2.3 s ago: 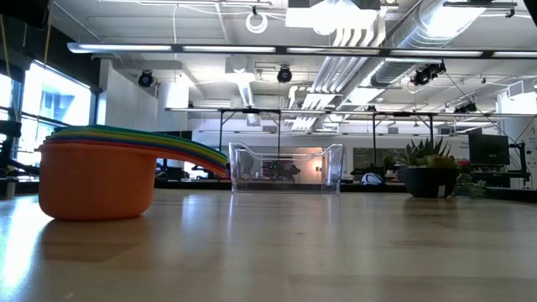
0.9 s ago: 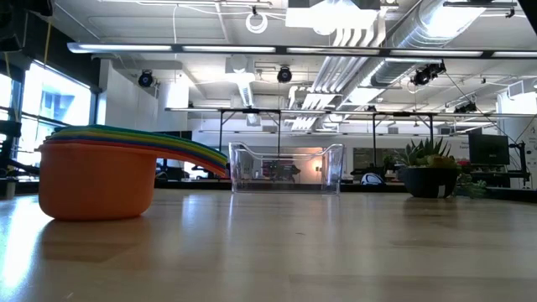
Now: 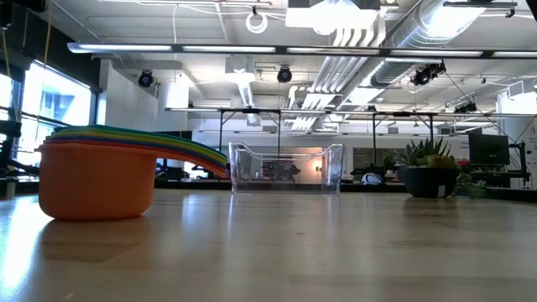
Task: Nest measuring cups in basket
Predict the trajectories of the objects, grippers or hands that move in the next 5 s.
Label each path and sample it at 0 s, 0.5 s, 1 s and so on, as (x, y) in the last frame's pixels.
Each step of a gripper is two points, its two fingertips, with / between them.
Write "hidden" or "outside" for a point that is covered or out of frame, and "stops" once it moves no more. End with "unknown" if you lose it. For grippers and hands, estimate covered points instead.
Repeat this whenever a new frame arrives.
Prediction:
small purple measuring cup: hidden hidden hidden hidden hidden hidden hidden hidden hidden (112, 79) (149, 112)
robot's left gripper: outside outside outside outside outside outside outside outside outside (94, 84)/(95, 83) (145, 114)/(145, 114)
robot's right gripper: outside outside outside/(196, 9) outside/(199, 15) (185, 0)/(204, 20) (185, 1)/(205, 21) (185, 1)/(205, 21) (186, 1)/(205, 21) (187, 3)/(206, 22) (193, 34)/(209, 47) (210, 66)/(223, 74)

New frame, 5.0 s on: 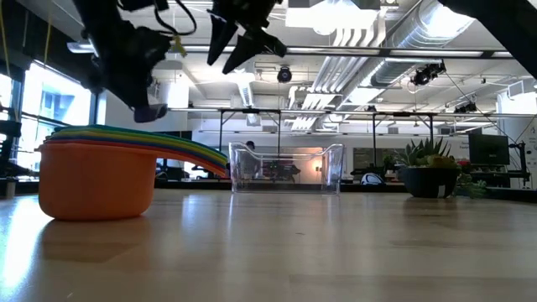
small purple measuring cup: (149, 112) hidden (175, 178) (186, 183) (190, 191) stops
robot's left gripper: (145, 114)/(145, 114) (165, 143)/(166, 143) (175, 177)/(176, 177) (182, 178)/(183, 178) (181, 179)/(184, 178) (177, 153)/(180, 151) (160, 114)/(163, 111) (157, 90)/(159, 86) (150, 94)/(152, 90) stops
robot's right gripper: (210, 66)/(223, 74) (236, 90)/(247, 95) (240, 93)/(251, 98) (241, 94)/(252, 99) (241, 94)/(252, 99) (239, 92)/(251, 98) (220, 97)/(233, 104) (207, 133)/(221, 140) (196, 161)/(210, 168) (186, 115)/(198, 121) (192, 146)/(205, 152)

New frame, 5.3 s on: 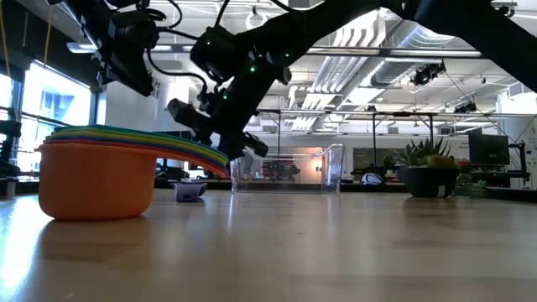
small purple measuring cup: (190, 191) (190, 191) (195, 191) (200, 191) (188, 155) (162, 104) (138, 86) (120, 89) (118, 86) (122, 137) (122, 137)
robot's left gripper: (150, 94)/(152, 91) (150, 95)/(152, 91) (150, 95)/(152, 91) (150, 95)/(152, 91) (140, 99)/(141, 96) (129, 102)/(133, 98) (128, 97)/(131, 92) (146, 76)/(148, 70) (146, 80)/(149, 74) (146, 80)/(149, 74) (143, 47)/(143, 39)
robot's right gripper: (189, 168)/(203, 172) (197, 181)/(211, 184) (200, 190)/(213, 193) (208, 192)/(208, 192) (192, 160)/(192, 160) (154, 98)/(154, 98) (129, 79)/(129, 79) (105, 86)/(105, 86) (103, 82)/(103, 82) (102, 82)/(102, 86) (108, 66)/(111, 72)

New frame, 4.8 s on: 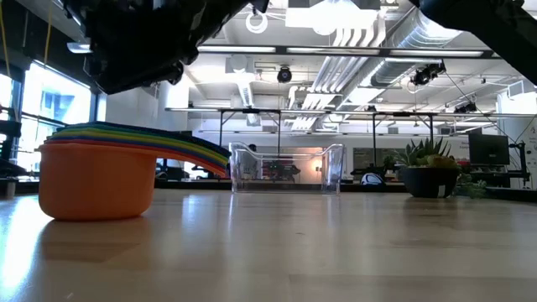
robot's left gripper: (144, 74)/(146, 67) (145, 28)/(143, 19) (132, 21)/(127, 10) (124, 52)/(118, 43) (125, 63)/(119, 55) stops
robot's right gripper: (103, 84)/(105, 89) (113, 47)/(117, 54) (115, 43)/(121, 51) (132, 54)/(138, 61) (139, 62)/(145, 68) (121, 31)/(136, 53) outside outside (148, 15)/(167, 49) (154, 89)/(181, 114) (151, 138)/(180, 151)

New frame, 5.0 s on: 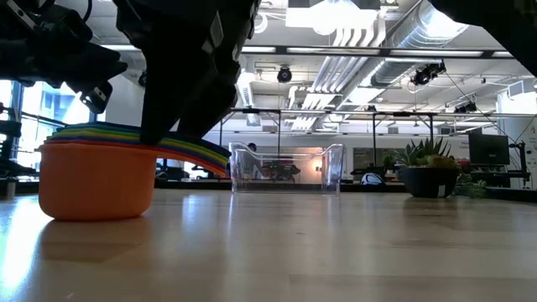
stack of nested colorful measuring cups: (113, 171) (110, 170) (108, 169) (126, 169) (149, 169) (162, 170) (177, 170) (178, 170) (188, 170) (216, 169) (223, 165)
small purple measuring cup: (122, 137) (120, 137) (117, 138) (134, 142) (155, 146) (167, 148) (179, 151) (180, 151) (189, 150) (215, 150) (222, 146)
robot's right gripper: (152, 142)/(180, 153) (158, 176)/(182, 176) (162, 175)/(177, 176) (169, 174)/(181, 173) (182, 176)/(194, 175) (190, 176)/(204, 175) (203, 174)/(216, 171) (197, 170)/(210, 169) (200, 168)/(214, 167) (235, 171)/(248, 167) (247, 167)/(259, 163)

